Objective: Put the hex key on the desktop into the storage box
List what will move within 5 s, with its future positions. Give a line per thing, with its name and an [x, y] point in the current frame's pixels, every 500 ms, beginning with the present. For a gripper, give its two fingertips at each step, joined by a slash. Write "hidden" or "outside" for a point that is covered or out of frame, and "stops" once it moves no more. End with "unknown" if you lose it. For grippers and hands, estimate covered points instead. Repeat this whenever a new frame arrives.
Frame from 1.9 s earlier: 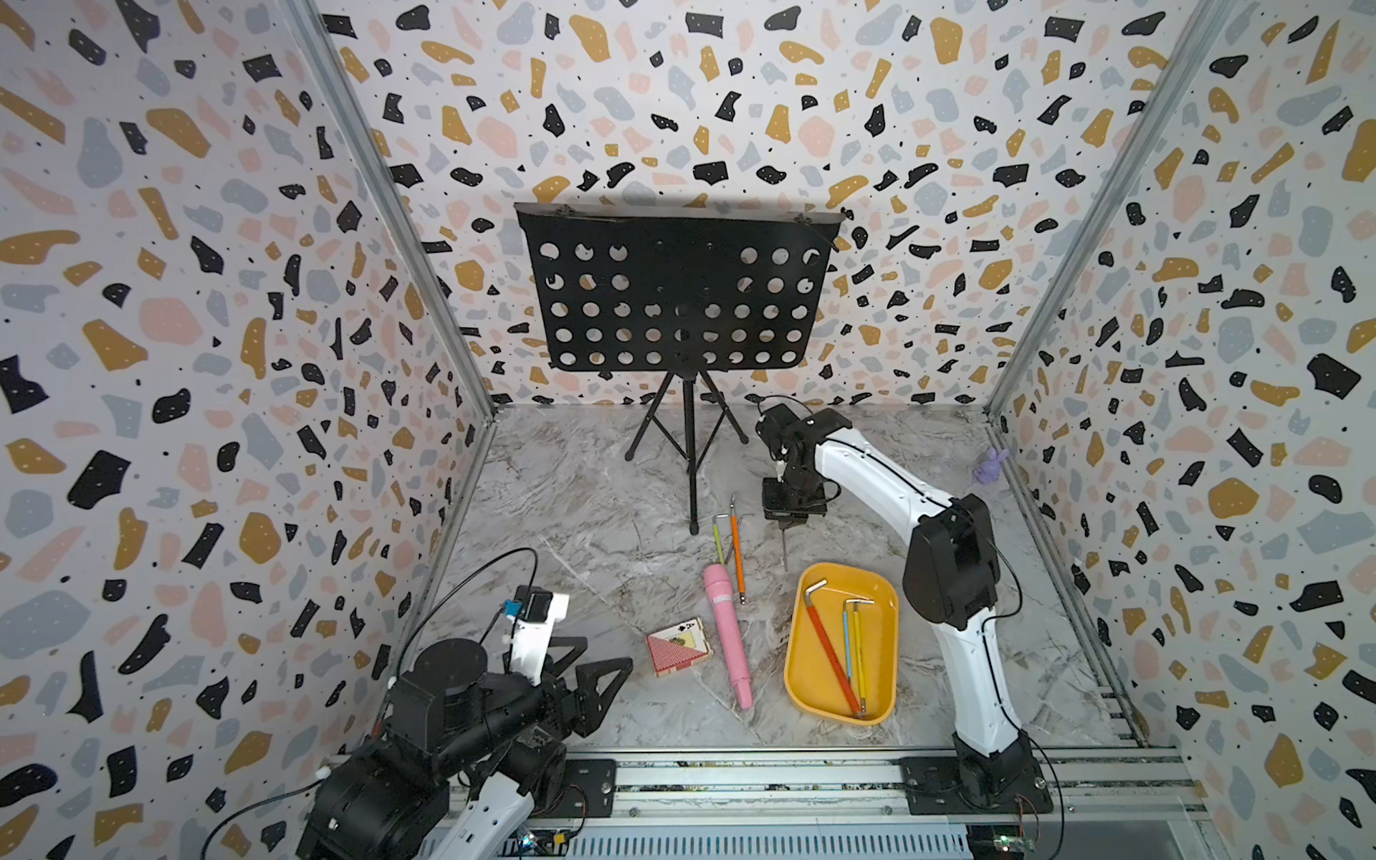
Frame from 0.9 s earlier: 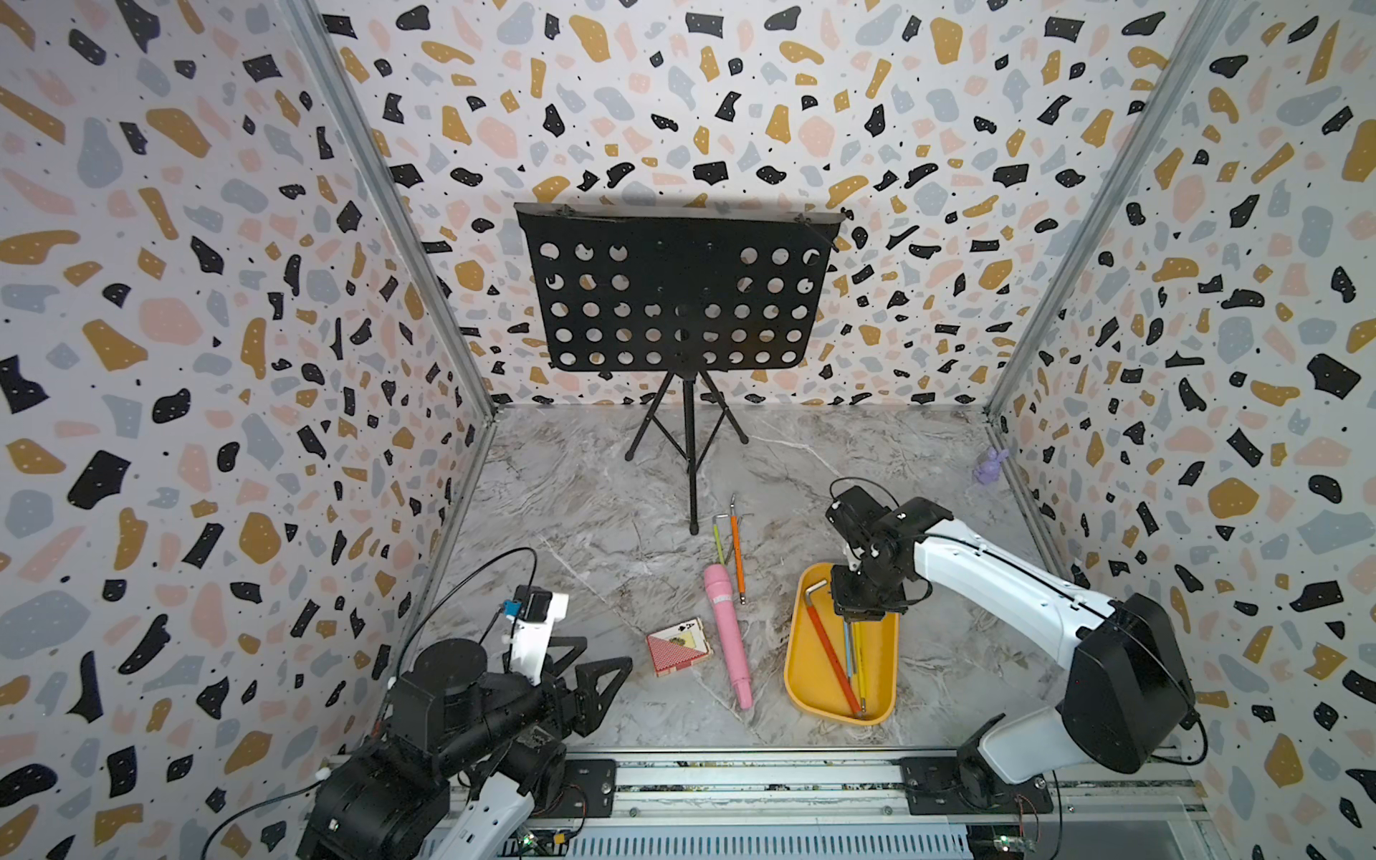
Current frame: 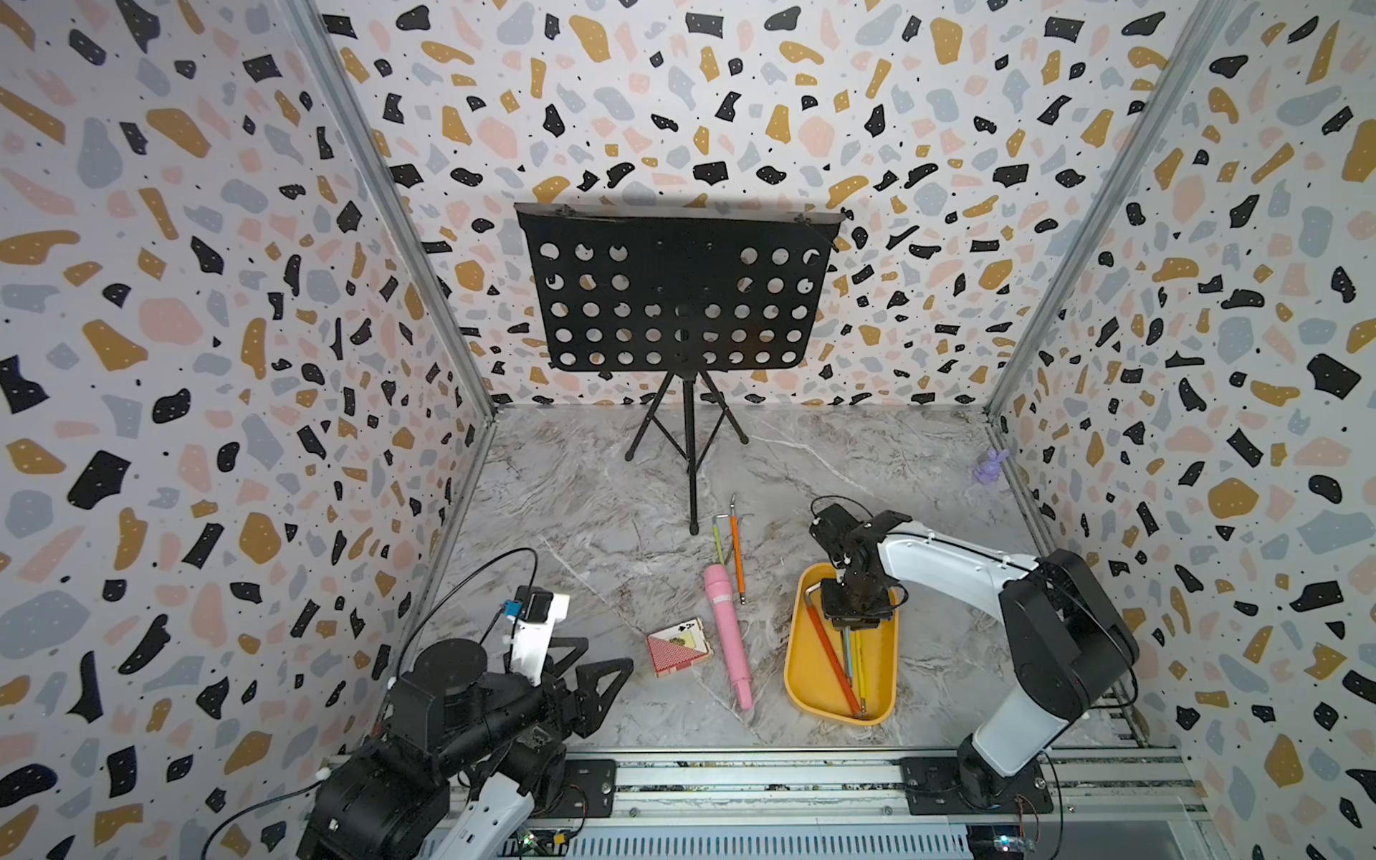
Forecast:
orange hex key: [737, 553] [737, 553] [737, 553] [737, 553] [737, 553] [743, 553] [744, 553] [744, 541] [759, 535] [807, 576] [834, 626]
right gripper: [832, 628]/[851, 628] [823, 589]/[843, 589] [763, 555]/[783, 555] [733, 550]/[753, 550] [731, 556]/[751, 556] [736, 557]/[750, 557] [739, 557]/[749, 557] [740, 541]/[748, 541] [755, 535]/[763, 535] [805, 585]/[813, 585] [830, 628]/[839, 628]

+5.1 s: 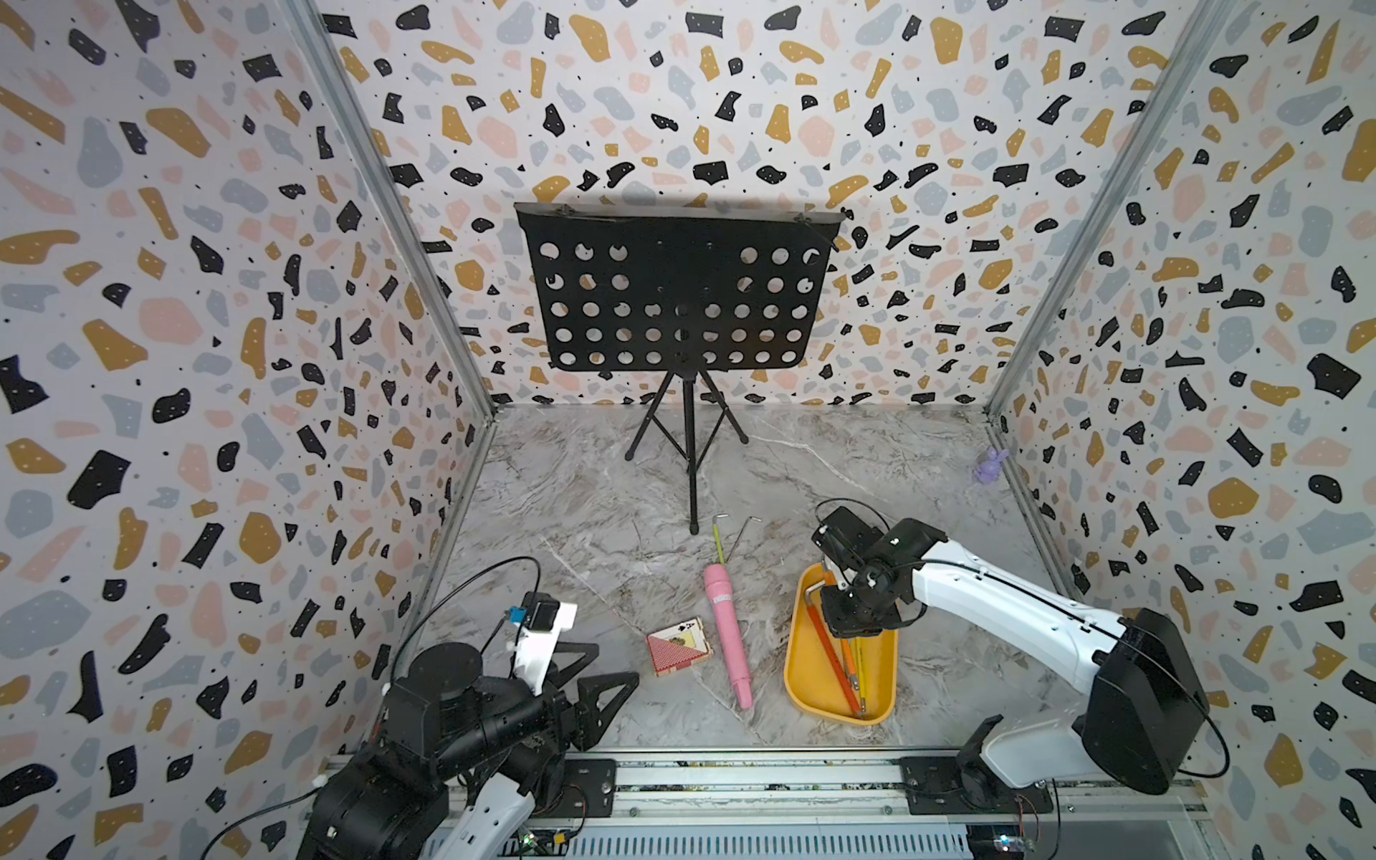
right gripper: [834, 636]/[843, 636] [839, 647]/[847, 647] [841, 656]/[849, 656] [838, 654]/[853, 654] [829, 634]/[849, 634] [795, 580]/[814, 581] [761, 552]/[779, 557] [733, 533]/[750, 542] stops

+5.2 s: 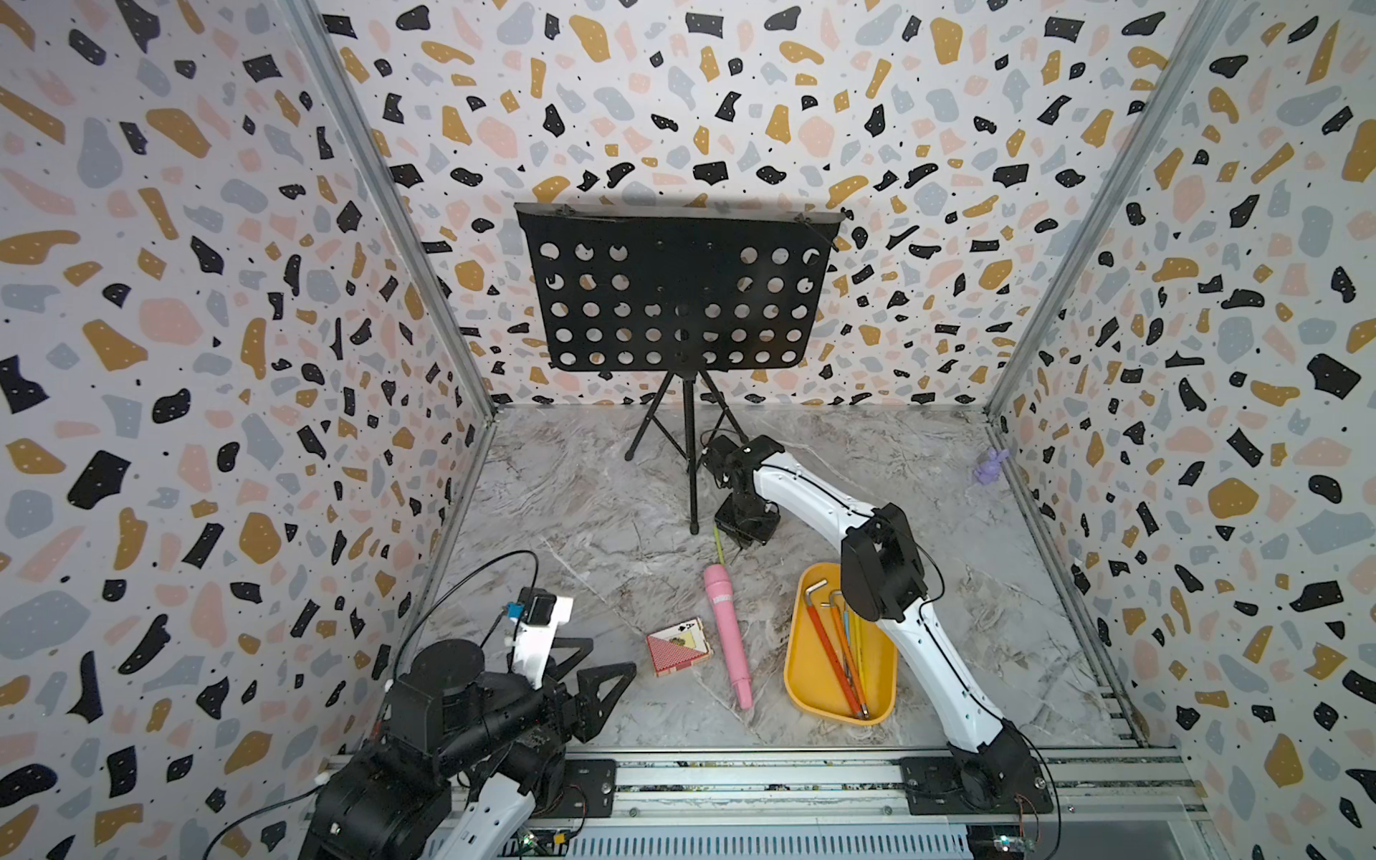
thin dark hex key: [737, 540] [742, 541] [750, 544] [755, 546] [783, 559] [845, 630] [849, 649] stops
right gripper: [735, 540]/[744, 544] [739, 539]/[748, 543] [746, 544]/[755, 548] [750, 546]/[759, 548] [778, 555]/[787, 557] [839, 623]/[847, 623] [843, 643]/[851, 643] [826, 631]/[841, 630] [799, 592]/[817, 590] [755, 550]/[774, 548] [722, 540]/[742, 537]

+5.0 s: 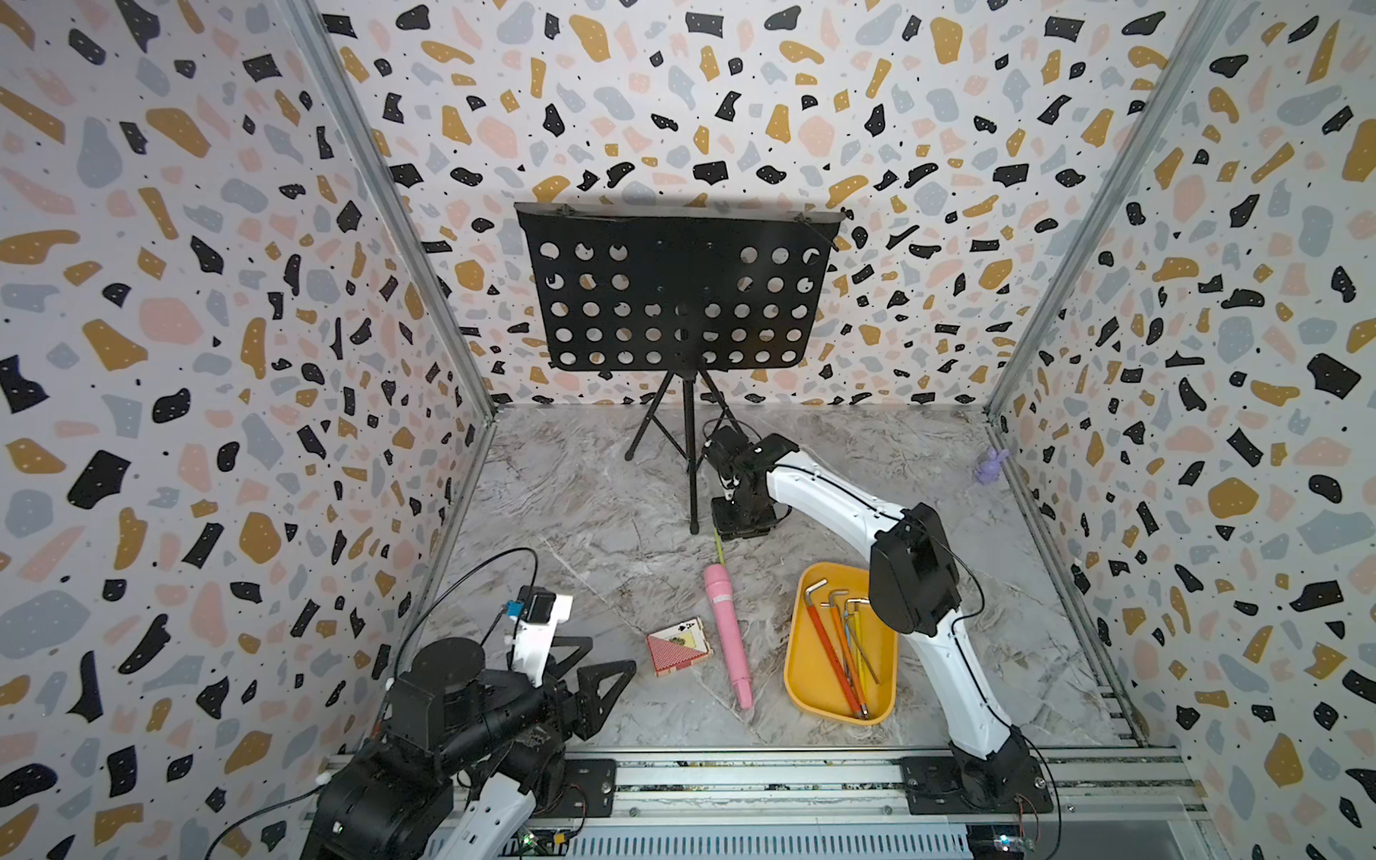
yellow-green hex key: [718, 548] [718, 548] [725, 550] [729, 549] [734, 548] [745, 547] [756, 543] [772, 540] [811, 575] [855, 641] [860, 648]
right gripper: [722, 540]/[742, 537] [714, 550]/[733, 548] [716, 550]/[731, 548] [723, 548]/[735, 547] [730, 546]/[739, 546] [739, 544]/[748, 544] [750, 538]/[759, 538] [768, 534]/[777, 534] [806, 569]/[814, 569] [849, 636]/[857, 636] [853, 644]/[864, 644]

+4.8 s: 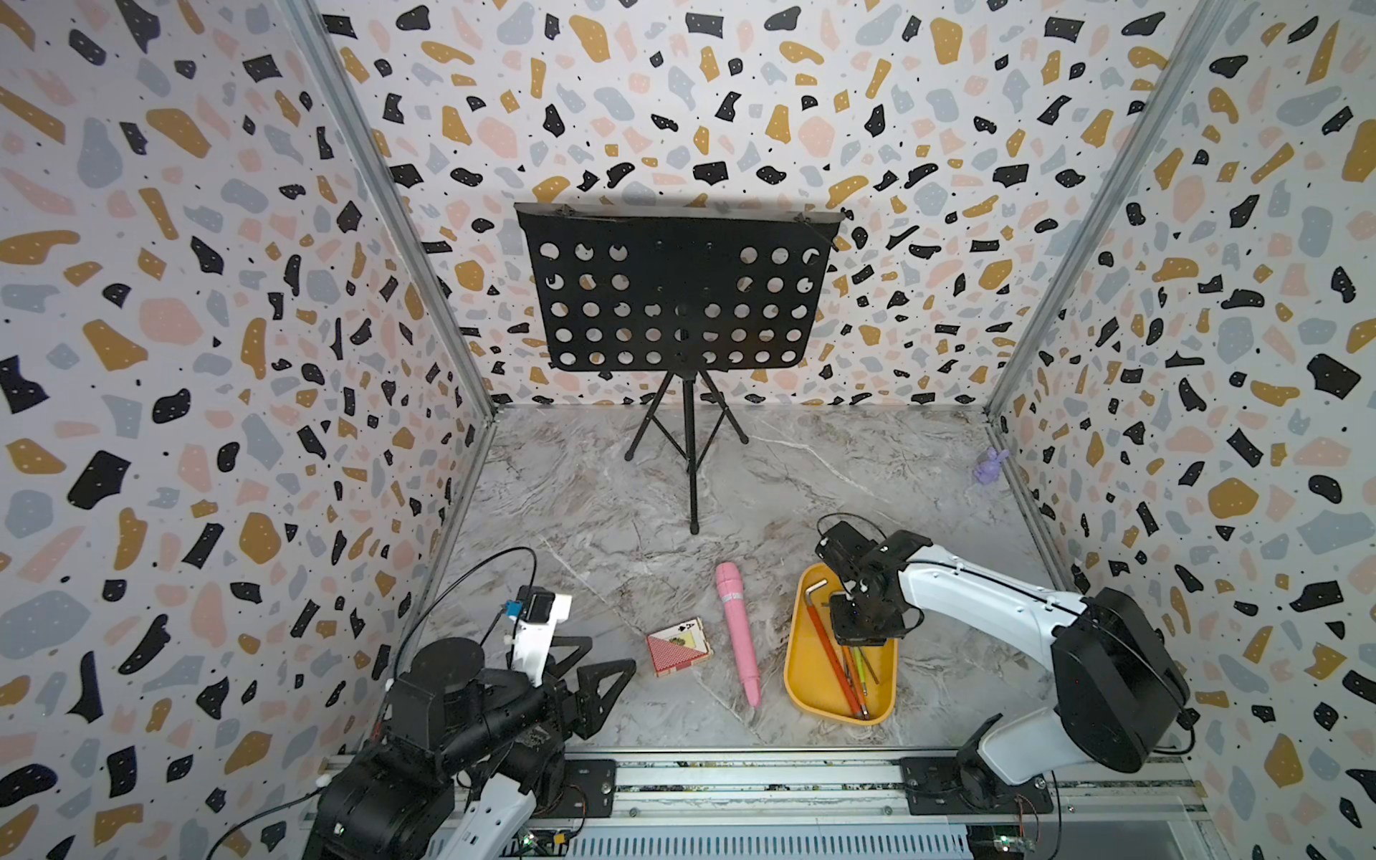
left gripper: [591, 641]/[636, 664] [591, 641]/[636, 664] [591, 641]/[636, 664] [591, 641]/[636, 664] [591, 639]/[636, 662] [589, 637]/[638, 660] [583, 634]/[634, 654] [568, 630]/[626, 632] [546, 575]/[599, 573] [533, 562]/[609, 558] [540, 556]/[616, 555]
right gripper: [854, 643]/[862, 643] [851, 647]/[866, 647] [847, 625]/[866, 625] [854, 553]/[856, 596] [933, 540]/[926, 587] [929, 549]/[982, 557] [914, 550]/[995, 561] [922, 548]/[1002, 559] [913, 538]/[989, 546] stops

